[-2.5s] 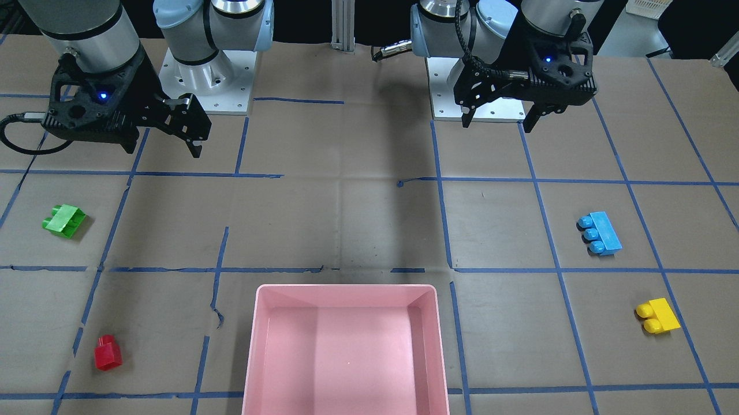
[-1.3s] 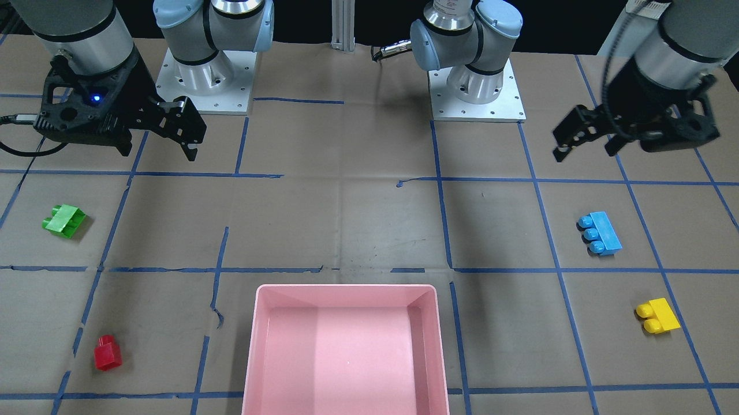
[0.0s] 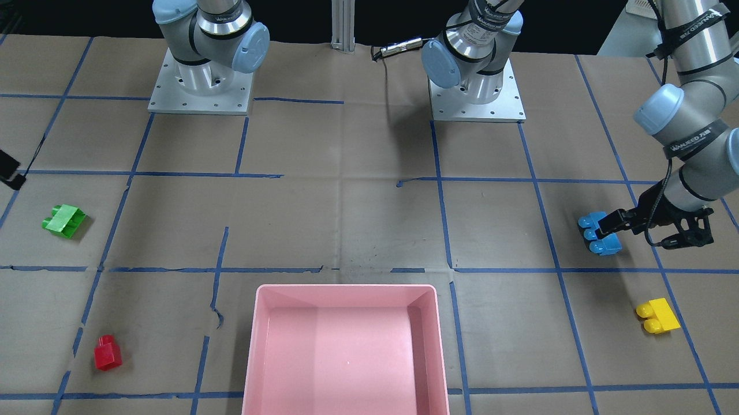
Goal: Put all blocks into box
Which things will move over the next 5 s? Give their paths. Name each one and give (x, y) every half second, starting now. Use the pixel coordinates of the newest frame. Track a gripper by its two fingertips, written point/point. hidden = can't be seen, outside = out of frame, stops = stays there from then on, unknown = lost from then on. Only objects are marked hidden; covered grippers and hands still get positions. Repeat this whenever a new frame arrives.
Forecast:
blue block: (599, 233) (601, 232) (603, 232) (601, 251) (574, 278) (499, 319) (424, 360) (396, 372) (393, 370) stops
green block: (65, 220) (65, 220) (65, 220) (65, 220) (65, 220) (64, 221) (64, 221) (48, 225) (25, 231) (2, 237) (45, 274)
robot's left gripper: (631, 232)/(598, 236) (619, 237)/(587, 240) (613, 239)/(591, 241) (618, 246)/(593, 245) (585, 282)/(551, 272) (480, 352)/(447, 330) (416, 380)/(388, 357) (431, 382)/(388, 346) (549, 353)/(495, 327) (650, 318)/(598, 310) (681, 324)/(636, 326)
robot's right gripper: (21, 185)/outside outside (45, 210)/(7, 195) (65, 221)/(29, 207) (76, 221)/(41, 208) (82, 221)/(47, 209) (82, 221)/(48, 209) (77, 221)/(54, 213) (60, 225)/(36, 216) (13, 240)/outside (46, 267)/(8, 263)

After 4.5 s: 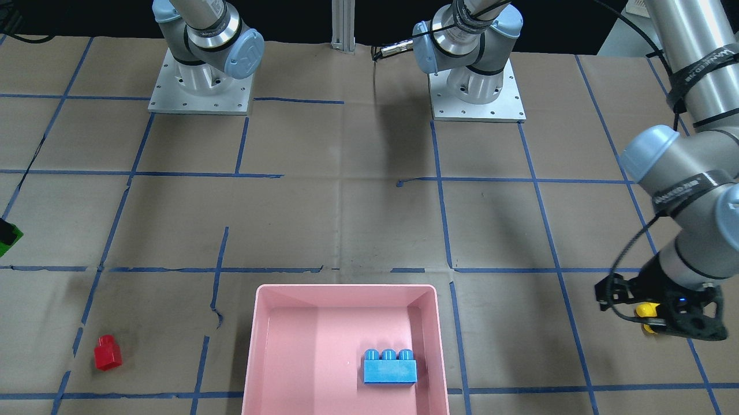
green block: (2, 237) (45, 274) (149, 311) (285, 348) (303, 359) stops
yellow block: (657, 316) (657, 316) (658, 316) (659, 316) (639, 322) hidden hidden (376, 319) stops
robot's left gripper: (650, 318)/(598, 310) (681, 324)/(636, 326) (684, 325)/(644, 330) (677, 327)/(648, 329) (652, 331)/(619, 327) (572, 357)/(532, 347) (441, 365)/(405, 352) (416, 362)/(370, 342) (446, 309)/(394, 289) (486, 222)/(430, 209) (514, 171)/(457, 161)
robot's right gripper: (13, 240)/outside (46, 267)/(8, 263) (191, 300)/(151, 305) (297, 334)/(262, 341) (315, 340)/(274, 348) (293, 328)/(237, 338) (177, 336)/(115, 338) (125, 351)/(67, 360) (119, 349)/(69, 364) (134, 339)/(89, 354) (120, 344)/(100, 351)

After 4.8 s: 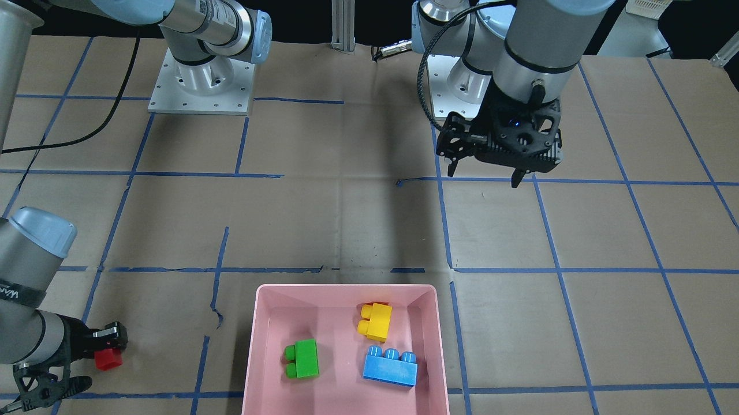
red block: (107, 353) (96, 361) (84, 368) (115, 372) (230, 366) (267, 362) (263, 359) (267, 359) (271, 360) stops
robot's left gripper: (509, 185)/(451, 175) (520, 151)/(464, 142) (529, 130)/(475, 122) (532, 125)/(478, 118) (534, 123)/(480, 117) stops
robot's right gripper: (125, 343)/(96, 352) (113, 347)/(94, 352) (77, 359)/(54, 364) (143, 361)/(119, 361) (266, 350)/(245, 348) (292, 350)/(272, 348) (304, 345)/(252, 341) (309, 340)/(257, 336) (318, 335)/(265, 339) stops

